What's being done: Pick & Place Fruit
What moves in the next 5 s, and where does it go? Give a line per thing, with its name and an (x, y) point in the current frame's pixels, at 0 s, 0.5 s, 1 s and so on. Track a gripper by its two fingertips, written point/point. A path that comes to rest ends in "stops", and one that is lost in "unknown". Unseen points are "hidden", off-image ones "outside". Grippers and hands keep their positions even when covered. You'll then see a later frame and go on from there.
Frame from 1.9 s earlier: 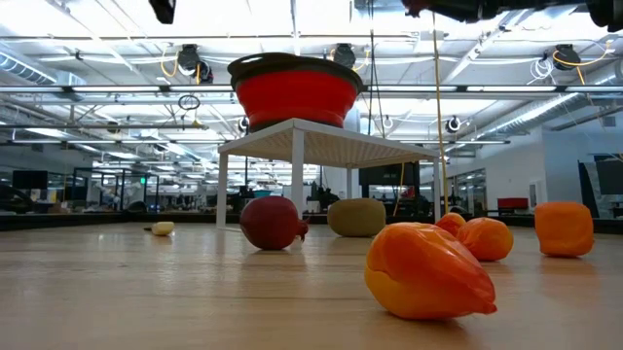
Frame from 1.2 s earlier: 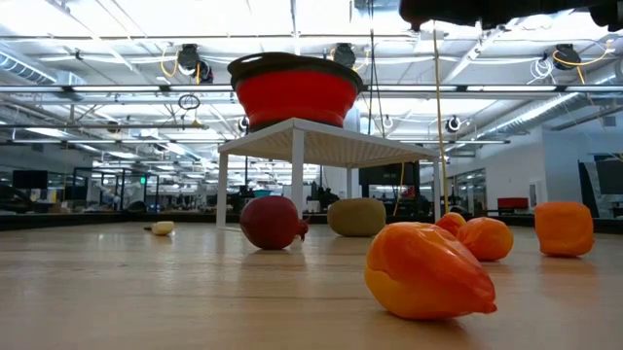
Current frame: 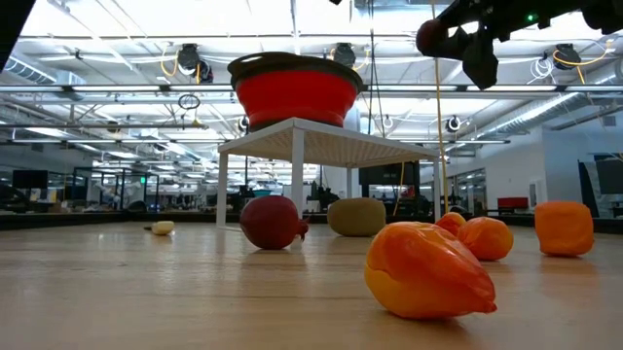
small dark red fruit: (432, 38) (429, 35) (426, 31) (423, 26) (420, 17) (421, 17) (420, 17) (416, 22) (411, 28) (408, 31) (399, 30)
robot's left gripper: outside outside (409, 5)/outside (397, 19)/outside (409, 11)/outside (406, 12)/outside (399, 18)/outside (398, 38)/(439, 10) (405, 35)/(433, 15) (408, 35)/(427, 22) (407, 34)/(427, 22)
robot's right gripper: (423, 51)/(426, 31) (419, 48)/(423, 28) (416, 46)/(420, 25) (412, 41)/(416, 19) (409, 32)/(412, 11) (409, 31)/(412, 10) (408, 31)/(412, 10) (406, 33)/(409, 11) (400, 39)/(403, 17) stops

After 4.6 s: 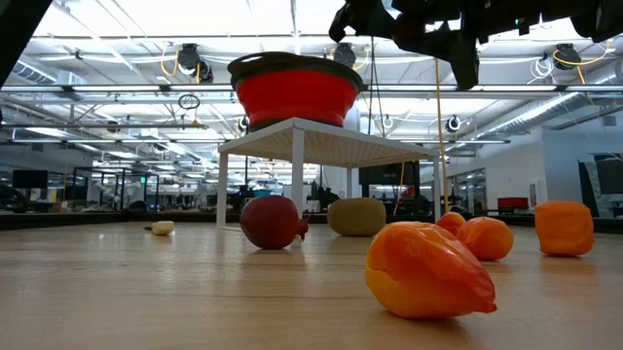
small dark red fruit: (408, 31) (397, 30) (387, 29) (359, 29) (319, 30) hidden hidden hidden hidden hidden hidden
robot's left gripper: (408, 35)/(427, 22) (407, 35)/(427, 22) (398, 37)/(417, 27) (357, 20)/(376, 11) (317, 35)/(335, 25) (287, 60)/(306, 52) (280, 69)/(300, 61) (276, 89)/(296, 85) (273, 98)/(292, 95) (270, 99)/(296, 96) (256, 55)/(282, 42)
robot's right gripper: (399, 42)/(403, 21) (398, 42)/(405, 19) (415, 47)/(424, 25) (430, 52)/(442, 34) (424, 41)/(429, 34) (409, 48)/(409, 48) (411, 55)/(411, 55) (411, 59)/(411, 59) stops

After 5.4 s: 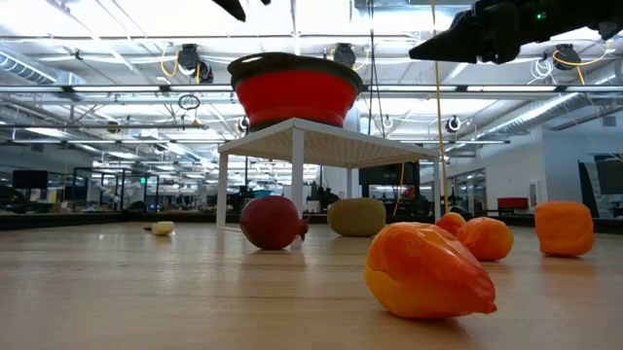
robot's left gripper: (246, 23)/(268, 6) (240, 26)/(257, 7) (238, 21)/outside (214, 42)/(220, 12) (177, 52)/(173, 21) (159, 47)/(146, 16) (150, 58)/(135, 28) (149, 61)/(134, 32) (149, 62)/(134, 32) (149, 62)/(134, 32) (151, 58)/(137, 26)
robot's right gripper: (409, 54)/(409, 54) (413, 54)/(413, 54) (443, 31)/(443, 31) (448, 27)/(448, 27) (457, 42)/(457, 42) (521, 49)/(521, 49) (579, 111)/(560, 115) (611, 170)/(542, 173) outside/(528, 209) (599, 234)/(517, 225) (585, 238)/(530, 232)

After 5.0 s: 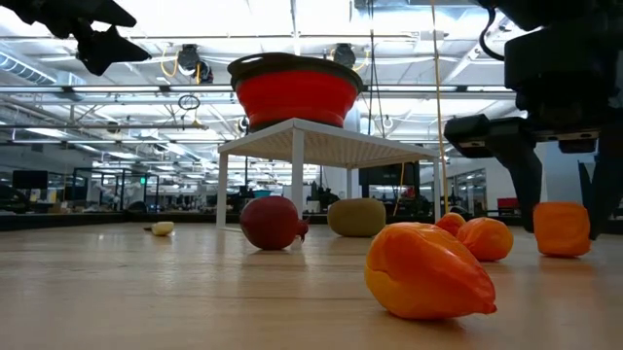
blocky orange fruit: (562, 228) (468, 106) (393, 9) hidden hidden hidden hidden hidden (311, 13) (315, 39) (315, 56)
robot's left gripper: (151, 57)/(137, 26) (152, 54)/(138, 22) (151, 54)/(135, 21) (146, 49)/(124, 13) (145, 48)/(122, 11) (145, 48)/(122, 11) (145, 48)/(122, 11) (147, 49)/(126, 11) (158, 45)/(149, 5) (195, 42)/outside (217, 51)/(219, 8)
robot's right gripper: (584, 238)/(531, 232) (534, 168)/(499, 171) outside outside outside outside outside outside (309, 15)/(313, 13) (312, 40)/(318, 42) (312, 56)/(316, 61)

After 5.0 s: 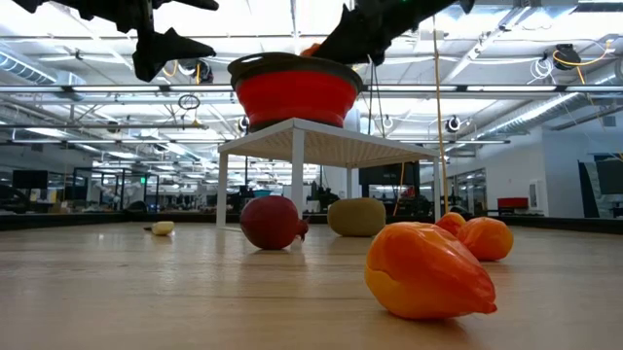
blocky orange fruit: (315, 57) (318, 53) (320, 46) (301, 0) hidden hidden hidden hidden hidden hidden hidden
robot's left gripper: (217, 50)/(218, 7) (217, 53)/(220, 12) (230, 9)/outside outside (287, 1)/outside outside outside outside outside outside outside
robot's right gripper: (313, 56)/(317, 62) (319, 46)/(322, 53) (318, 45)/(321, 51) outside outside outside outside outside outside stops

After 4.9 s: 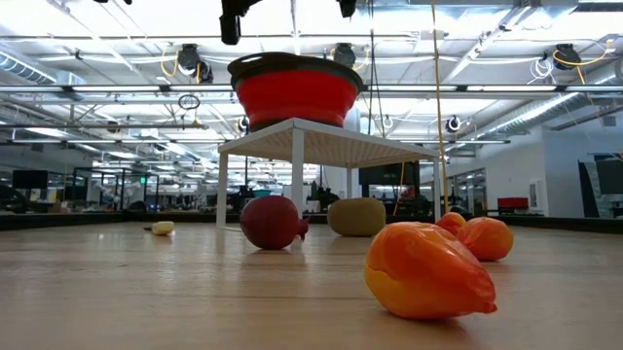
robot's left gripper: outside outside outside (292, 5)/outside (281, 53)/(288, 39) (271, 70)/(280, 59) (277, 94)/(287, 84) (279, 92)/(288, 82) (280, 84)/(293, 68) (248, 5)/outside outside

